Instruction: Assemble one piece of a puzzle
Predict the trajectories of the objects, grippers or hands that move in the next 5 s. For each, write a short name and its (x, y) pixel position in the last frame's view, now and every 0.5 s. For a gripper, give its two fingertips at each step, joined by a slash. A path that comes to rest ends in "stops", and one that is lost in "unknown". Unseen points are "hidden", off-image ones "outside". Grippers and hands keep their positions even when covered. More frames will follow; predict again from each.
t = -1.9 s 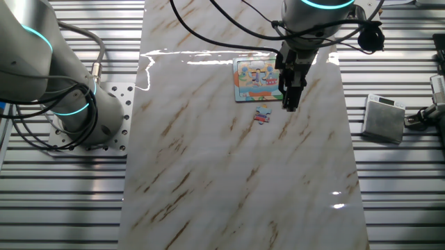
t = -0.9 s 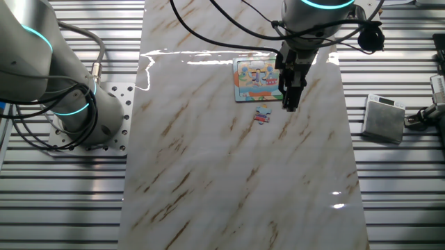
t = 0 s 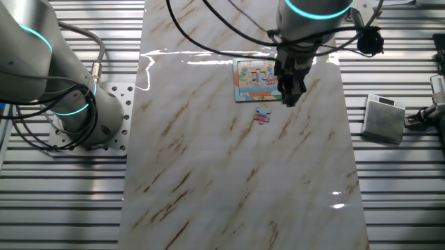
gripper: (280, 77)/(286, 100) (282, 87)/(283, 91) (283, 89)/(283, 89) (287, 95)/(287, 95) (296, 100)/(296, 100) (298, 106)/(298, 106) (298, 106)/(298, 106) (298, 107)/(298, 107) (298, 107)/(298, 107) (299, 107)/(299, 107) (296, 103)/(296, 103)

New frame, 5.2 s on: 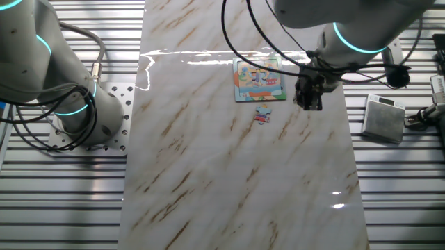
gripper: (296, 101)/(296, 101) (287, 101)/(287, 101) (280, 99)/(280, 106) (279, 100)/(280, 107) (278, 100)/(279, 107) (278, 100)/(279, 107) (278, 102)/(279, 105) (278, 103)/(278, 103) (278, 104)/(278, 104) (279, 103)/(279, 103) (278, 94)/(282, 99)

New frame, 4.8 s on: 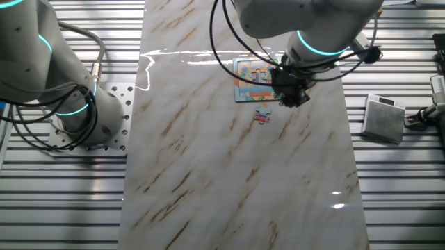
gripper: (277, 93)/(282, 98) (268, 86)/(278, 94) (264, 91)/(270, 95) (264, 92)/(270, 95) (264, 92)/(270, 95) (264, 92)/(270, 95) (263, 94)/(269, 97) (260, 102)/(273, 106) (256, 108)/(272, 113) (254, 108)/(273, 114) (254, 112)/(273, 118)

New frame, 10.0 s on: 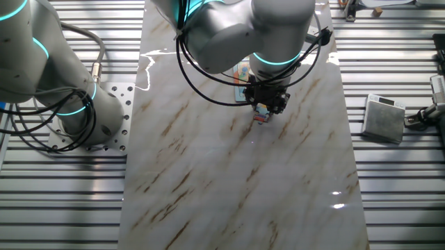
blue and red puzzle piece: (261, 115) (261, 114) (264, 110) (270, 105) (273, 101) (274, 96) (275, 90) (274, 79) (273, 76) (269, 76) (265, 76)
gripper: (258, 108)/(270, 113) (258, 107)/(269, 112) (260, 104)/(272, 109) (268, 95)/(281, 100) (269, 94)/(281, 98) (269, 94)/(282, 98) (270, 84)/(283, 86) (269, 71)/(282, 73) (266, 71)/(279, 73) (263, 70)/(276, 72) (259, 70)/(271, 72)

